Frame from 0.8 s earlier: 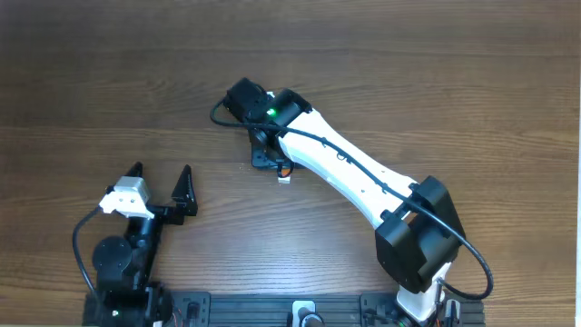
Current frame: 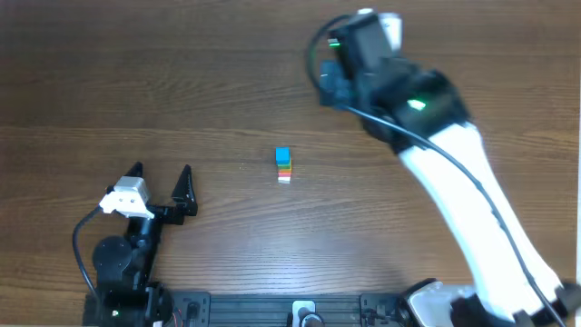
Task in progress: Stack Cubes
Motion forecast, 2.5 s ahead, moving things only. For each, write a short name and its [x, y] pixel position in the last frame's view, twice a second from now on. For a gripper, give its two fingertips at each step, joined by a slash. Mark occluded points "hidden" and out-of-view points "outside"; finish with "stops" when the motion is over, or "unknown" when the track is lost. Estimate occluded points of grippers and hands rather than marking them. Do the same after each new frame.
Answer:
robot's right gripper: [328, 77]/[384, 78] [429, 127]/[485, 142] [416, 157]/[465, 165] [399, 166]/[446, 169] stops

